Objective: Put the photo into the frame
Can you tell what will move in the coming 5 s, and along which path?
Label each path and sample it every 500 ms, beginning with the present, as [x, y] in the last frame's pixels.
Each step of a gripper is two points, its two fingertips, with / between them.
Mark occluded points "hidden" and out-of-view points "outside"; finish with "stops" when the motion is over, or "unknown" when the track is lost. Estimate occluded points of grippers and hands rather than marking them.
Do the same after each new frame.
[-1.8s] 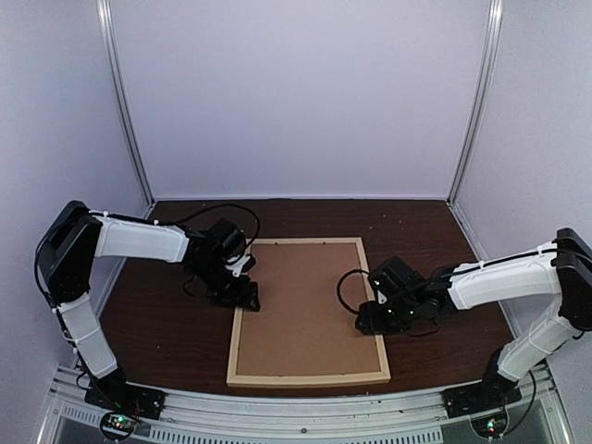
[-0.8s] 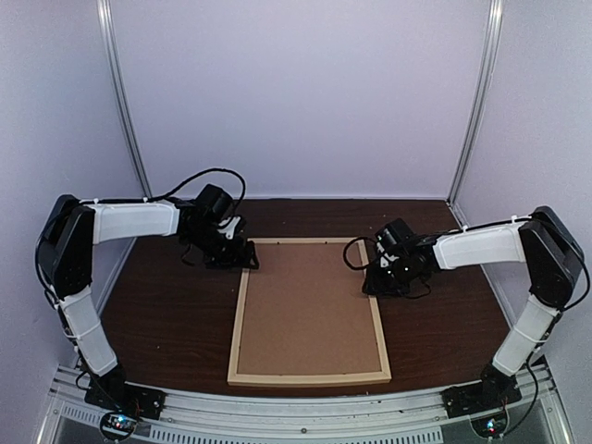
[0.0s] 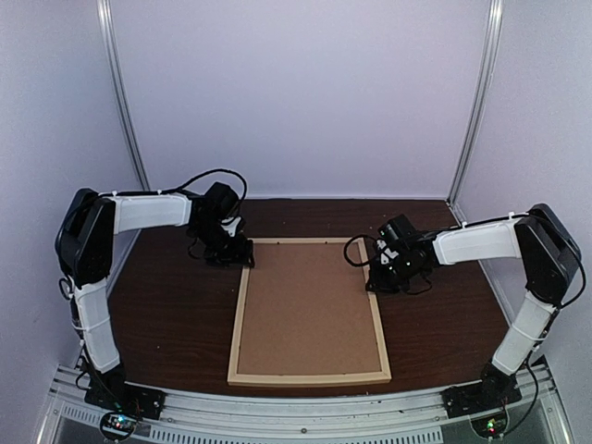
robot's left gripper: [229, 266]/[253, 266] [220, 260]/[248, 262] [217, 265]/[247, 267] [218, 265]/[247, 268] [220, 265]/[249, 267] [222, 266]/[251, 268] [229, 267]/[258, 270] [230, 270]/[259, 273] [210, 274]/[241, 277] [209, 293]/[240, 297] [212, 296]/[243, 300]

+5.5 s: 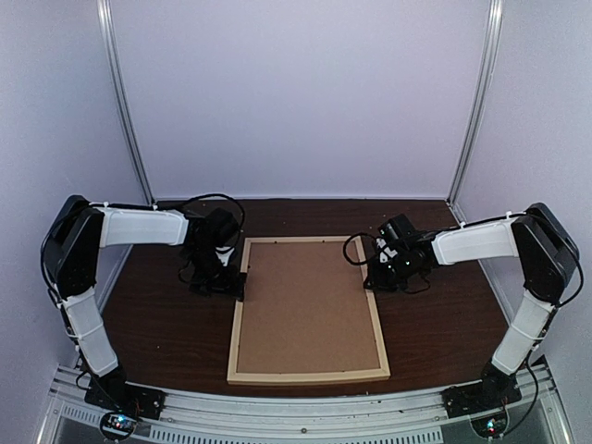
robot's left gripper: [211, 296]/[242, 300] [208, 299]/[240, 303] [211, 299]/[243, 303] [214, 300]/[246, 304] [223, 301]/[255, 306] [199, 310]/[232, 317] [197, 327]/[230, 336] [201, 332]/[235, 340] [204, 335]/[238, 343] [205, 334]/[240, 344] [215, 335]/[249, 346]

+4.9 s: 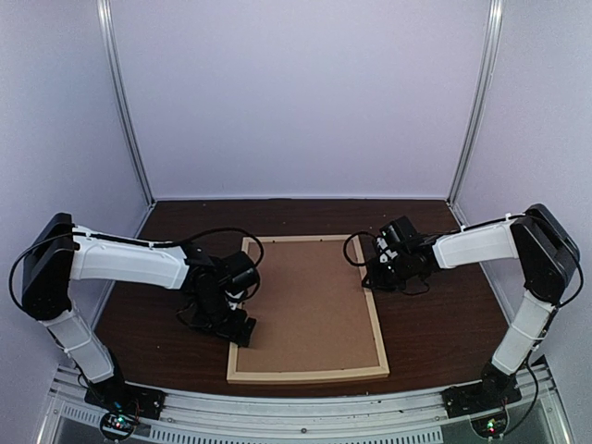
robot's left gripper: [214, 335]/[248, 346] [220, 315]/[253, 326] [226, 298]/[249, 303] [235, 305]/[247, 306] stops
robot's right gripper: [364, 285]/[369, 286] [364, 285]/[369, 286] [363, 285]/[368, 286] [363, 286]/[368, 287] [363, 293]/[375, 295] [363, 266]/[381, 266] [369, 258]/[386, 256] [367, 262]/[383, 259] [364, 262]/[380, 260] [361, 263]/[376, 260] [359, 264]/[374, 261]

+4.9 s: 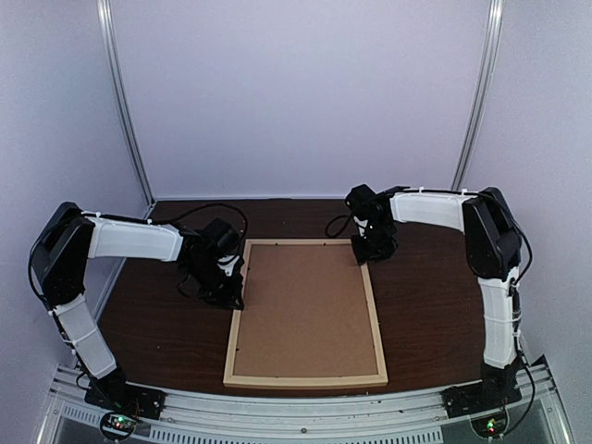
robot's right gripper: [359, 264]/[374, 261] [348, 264]/[364, 262] [353, 252]/[370, 249] [372, 293]/[388, 289] [369, 298]/[385, 293] [369, 299]/[385, 295] [368, 301]/[384, 296] [366, 302]/[382, 296] [352, 306]/[368, 300] [353, 296]/[371, 291] [383, 330]/[401, 325]

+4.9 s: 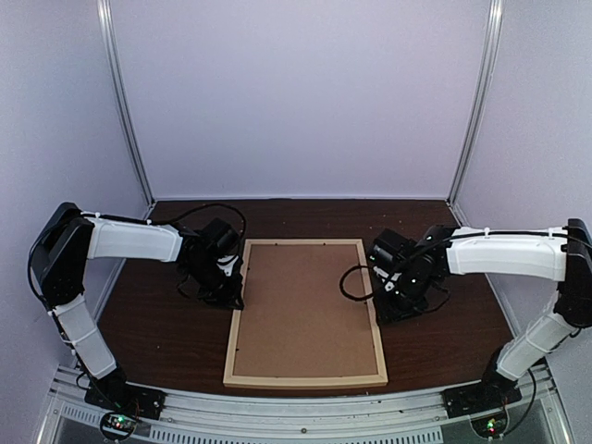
robot's right gripper: [378, 323]/[396, 318] [379, 341]/[397, 336] [374, 344]/[394, 338] [374, 345]/[394, 337] [367, 347]/[388, 339] [361, 347]/[381, 339] [372, 312]/[392, 310] [365, 316]/[384, 315] [365, 317]/[379, 316] [370, 314]/[376, 315] [371, 307]/[377, 307]

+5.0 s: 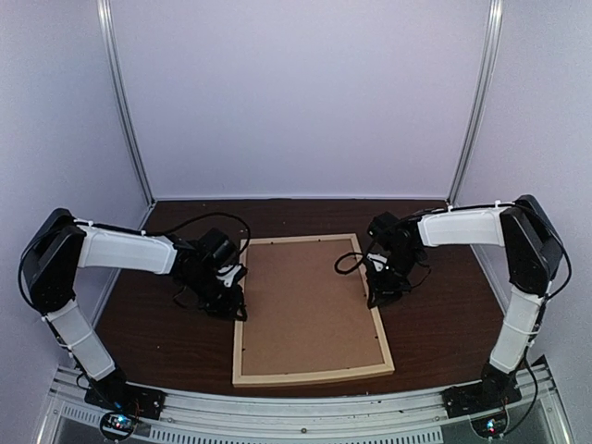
wooden picture frame with brown backing: [307, 309] [319, 301] [319, 301] [319, 301] [319, 301] [319, 301] [315, 304] [309, 309] [306, 318] stops
robot's left gripper: [237, 319]/[247, 320] [263, 347]/[272, 351] [270, 299]/[292, 319] [245, 241]/[270, 253] [252, 233]/[273, 242] [261, 244]/[279, 250] [254, 252]/[268, 256] [227, 277]/[243, 280] [209, 324]/[228, 333] [221, 325]/[247, 340] [207, 297]/[236, 307]
robot's right gripper: [371, 306]/[377, 306] [377, 281]/[386, 280] [381, 261]/[404, 257] [409, 285]/[439, 284] [406, 329]/[439, 330] [383, 343]/[416, 345] [378, 339]/[411, 344] [377, 316]/[408, 320] [366, 293]/[393, 293] [366, 281]/[393, 279] [383, 297]/[406, 295]

